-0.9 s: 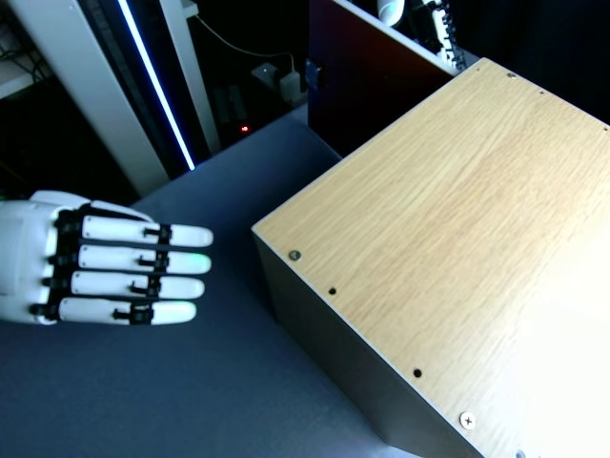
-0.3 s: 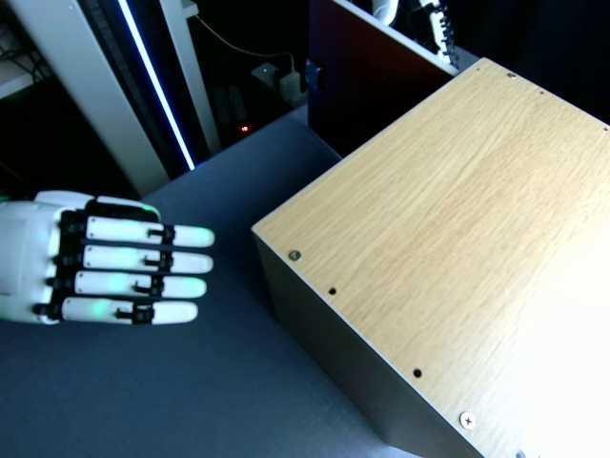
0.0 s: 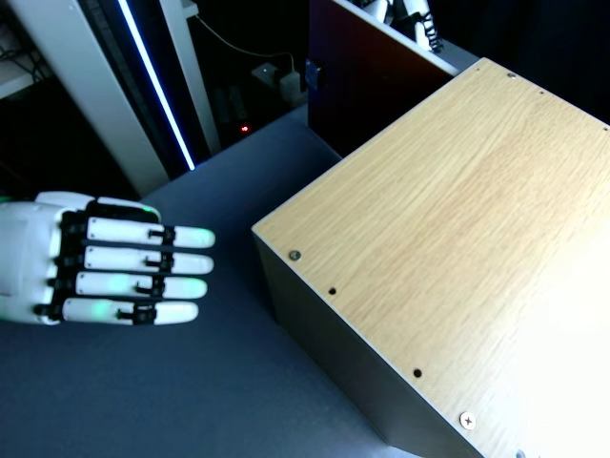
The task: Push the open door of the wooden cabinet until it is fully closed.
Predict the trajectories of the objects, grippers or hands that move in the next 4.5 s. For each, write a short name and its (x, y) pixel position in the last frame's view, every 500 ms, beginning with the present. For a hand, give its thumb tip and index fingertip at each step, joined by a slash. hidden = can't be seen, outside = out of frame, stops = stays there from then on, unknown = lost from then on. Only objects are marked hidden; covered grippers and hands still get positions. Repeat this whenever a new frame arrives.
red-brown cabinet door: (373, 101) (356, 111) (341, 128) (331, 147) (330, 155) (332, 166) (336, 179) (340, 193) hidden hidden
right white robot hand: (369, 31)/(423, 81) (354, 40)/(405, 92) (343, 54)/(389, 107) (326, 69)/(366, 121) (318, 80)/(355, 132) (314, 90)/(346, 141) (309, 99)/(335, 149) (304, 108)/(324, 157) (293, 114)/(315, 175) (302, 127)/(321, 185)

